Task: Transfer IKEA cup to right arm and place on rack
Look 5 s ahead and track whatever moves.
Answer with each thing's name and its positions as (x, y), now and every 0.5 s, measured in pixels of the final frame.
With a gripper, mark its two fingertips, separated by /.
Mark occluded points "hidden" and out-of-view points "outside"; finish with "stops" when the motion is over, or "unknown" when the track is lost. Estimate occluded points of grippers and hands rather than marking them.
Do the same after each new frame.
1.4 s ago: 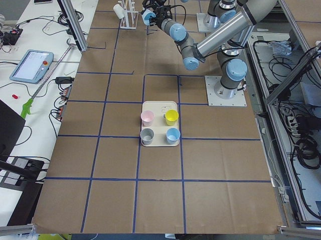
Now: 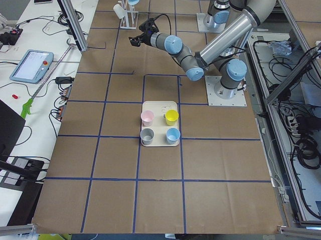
light blue cup: (133, 1) hidden hidden hidden hidden hidden hidden hidden hidden (122, 2) (121, 2)
robot's left gripper: (133, 37)/(144, 29) (124, 45)/(133, 35) (123, 49)/(129, 39) (133, 56)/(137, 46) (146, 50)/(149, 40) (150, 47)/(152, 37) (150, 47)/(151, 36) stops
robot's right gripper: outside/(134, 3) outside outside outside outside outside outside outside outside outside outside

